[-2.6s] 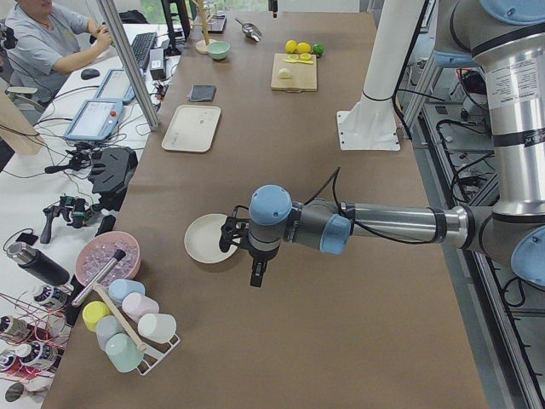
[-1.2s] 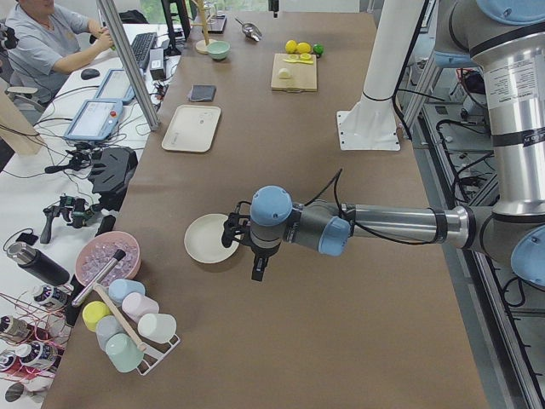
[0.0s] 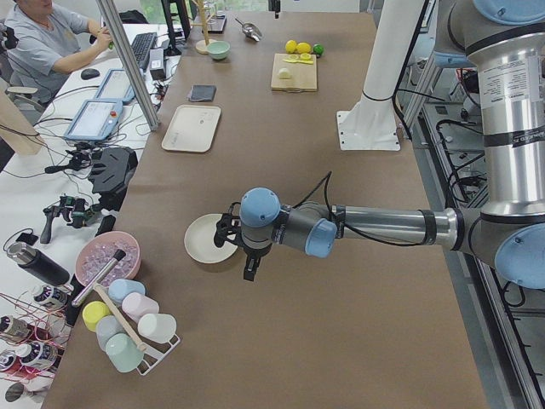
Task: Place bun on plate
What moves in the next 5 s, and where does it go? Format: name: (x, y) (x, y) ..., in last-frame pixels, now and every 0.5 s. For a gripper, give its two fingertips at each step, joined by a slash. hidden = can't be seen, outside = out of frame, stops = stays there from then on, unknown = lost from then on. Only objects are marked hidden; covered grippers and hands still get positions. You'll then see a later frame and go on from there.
cream round plate: (211, 239) (211, 239) (211, 239) (211, 239) (211, 239) (211, 239) (211, 239) (211, 225) (225, 195) (248, 156) (268, 122)
robot's left gripper: (251, 274)/(259, 247) (241, 276)/(251, 251) (227, 282)/(236, 258) (217, 269)/(225, 247) (213, 267)/(220, 249) (212, 266)/(217, 250) (214, 266)/(217, 254) (213, 256)/(213, 255) (221, 203)/(221, 202) (252, 155)/(252, 154) (274, 137)/(274, 136)
robot's right gripper: (277, 17)/(274, 9) (277, 21)/(273, 14) (277, 23)/(273, 17) (278, 24)/(273, 17) (278, 24)/(274, 18) (278, 24)/(274, 18) (278, 24)/(274, 18) (278, 24)/(274, 18) (273, 25)/(270, 18) (272, 40)/(271, 33) (276, 58)/(275, 50)

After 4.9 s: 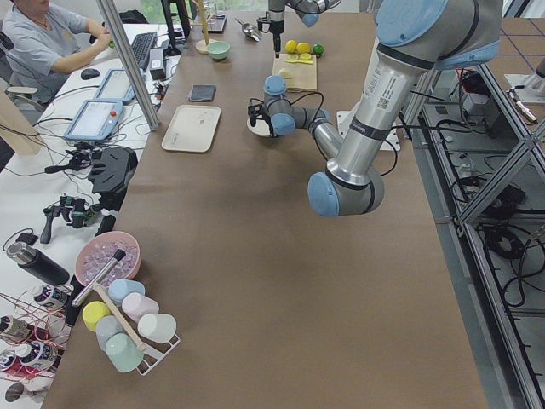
small pale bun: (284, 73) (284, 73) (284, 73) (284, 73) (284, 73) (281, 76) (278, 87) (273, 108) (274, 114) (275, 119) (275, 122)
robot's left gripper: (272, 138)/(272, 137) (278, 134)/(278, 133) (278, 134)/(278, 133) (277, 137)/(276, 131) (275, 142)/(272, 129) (273, 146)/(271, 131) (270, 166)/(270, 149) (269, 186)/(270, 167) (267, 190)/(269, 171) stops
robot's right gripper: (276, 56)/(275, 49) (280, 67)/(279, 58) (283, 74)/(282, 65) (284, 77)/(283, 70) (283, 76)/(282, 74) (279, 75)/(279, 74) (275, 89)/(275, 88) (269, 113)/(269, 112) (272, 122)/(272, 119) (273, 126)/(273, 119) (268, 121)/(269, 110)

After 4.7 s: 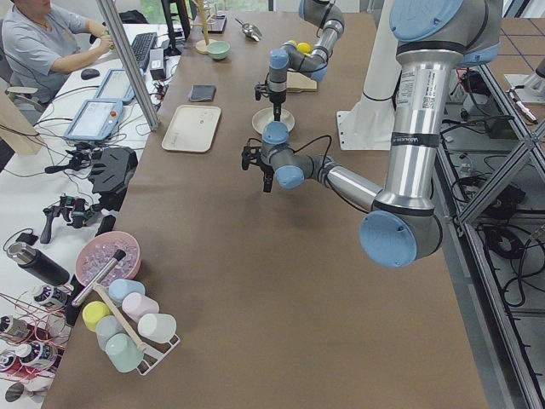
robot's left gripper: (266, 191)/(268, 171) (262, 191)/(264, 171) (254, 212)/(257, 191) (268, 268)/(272, 242) (272, 305)/(278, 276) (251, 286)/(258, 258) (245, 257)/(251, 230) stops
robot's right gripper: (273, 126)/(273, 118) (265, 114)/(266, 104) (264, 80)/(263, 70) (263, 46)/(259, 36) (267, 23)/(262, 14) (271, 18)/(266, 11) (271, 16)/(266, 9) (267, 13)/(263, 5) stops

